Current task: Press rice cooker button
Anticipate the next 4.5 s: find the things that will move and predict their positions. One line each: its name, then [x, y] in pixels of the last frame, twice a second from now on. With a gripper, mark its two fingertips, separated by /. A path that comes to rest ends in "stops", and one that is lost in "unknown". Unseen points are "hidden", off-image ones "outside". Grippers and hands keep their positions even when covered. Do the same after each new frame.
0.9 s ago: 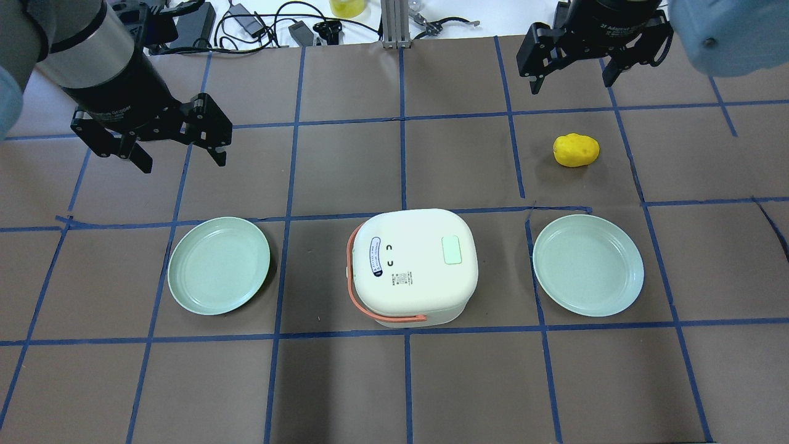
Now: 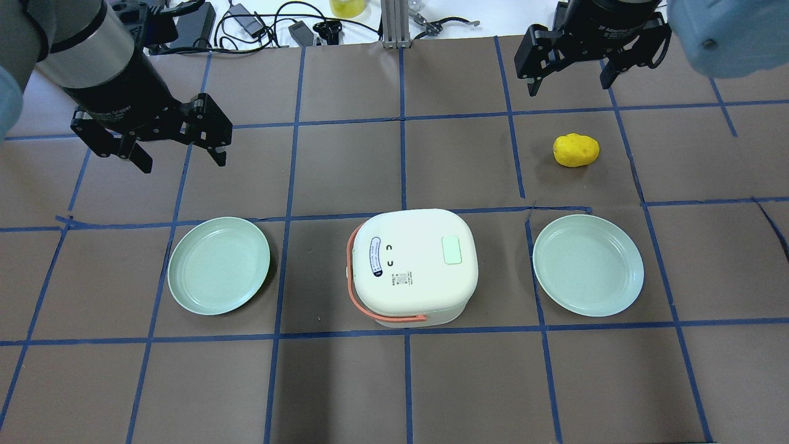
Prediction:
white rice cooker lid: [414, 263] [414, 263] [414, 263] [414, 263] [414, 264] [413, 265] [412, 264] [402, 258] [364, 245] [349, 241]
robot's right gripper: [534, 89]/[601, 82] [534, 89]/[601, 83] [522, 110]/[583, 104] [492, 177]/[503, 176] [471, 221]/[471, 221] [461, 247]/[461, 247] [456, 246]/[460, 246] [449, 207]/[493, 201] [493, 137]/[557, 128] [538, 97]/[606, 89]

